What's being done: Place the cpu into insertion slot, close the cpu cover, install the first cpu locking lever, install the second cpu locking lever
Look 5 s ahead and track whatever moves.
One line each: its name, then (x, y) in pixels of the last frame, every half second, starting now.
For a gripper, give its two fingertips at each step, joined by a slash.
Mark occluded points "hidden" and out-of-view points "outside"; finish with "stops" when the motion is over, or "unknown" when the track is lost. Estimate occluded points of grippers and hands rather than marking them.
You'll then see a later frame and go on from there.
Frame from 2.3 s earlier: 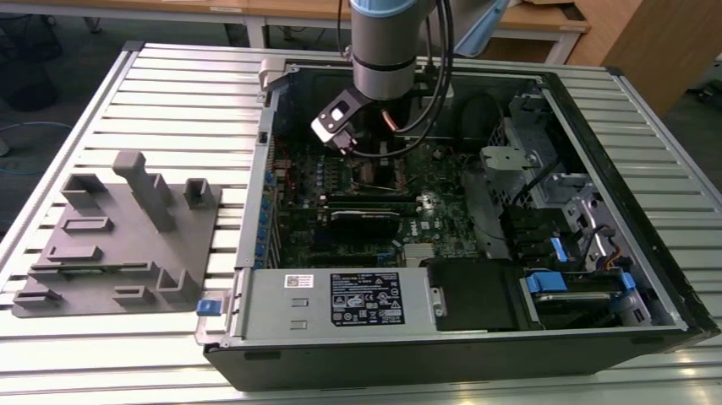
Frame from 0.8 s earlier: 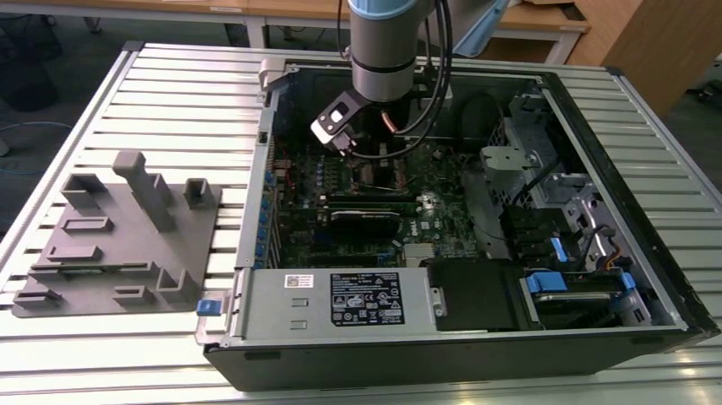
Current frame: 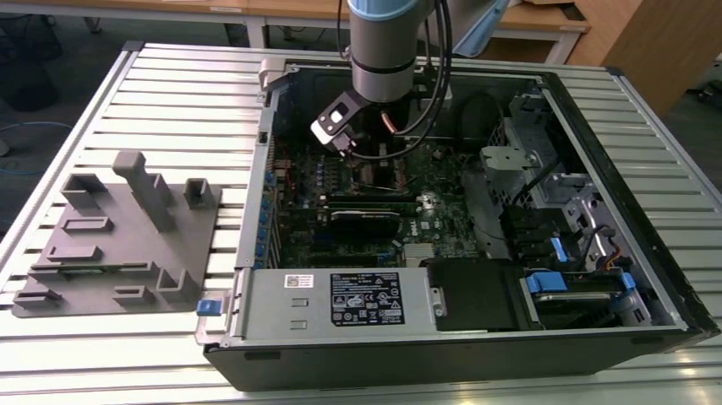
gripper: (380, 193)/(378, 173) (380, 194)/(378, 171) (381, 191)/(379, 167) (381, 190)/(379, 166) (381, 190)/(379, 166) (381, 185)/(379, 172) (380, 181)/(380, 176) stops

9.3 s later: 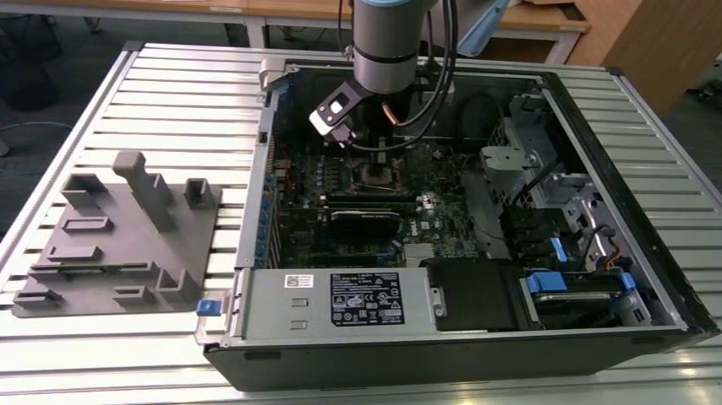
gripper: (376, 179)/(376, 179) (377, 174)/(377, 174) (378, 167)/(378, 167) (379, 166)/(379, 166) (379, 165)/(379, 165) (379, 164)/(379, 164) stops

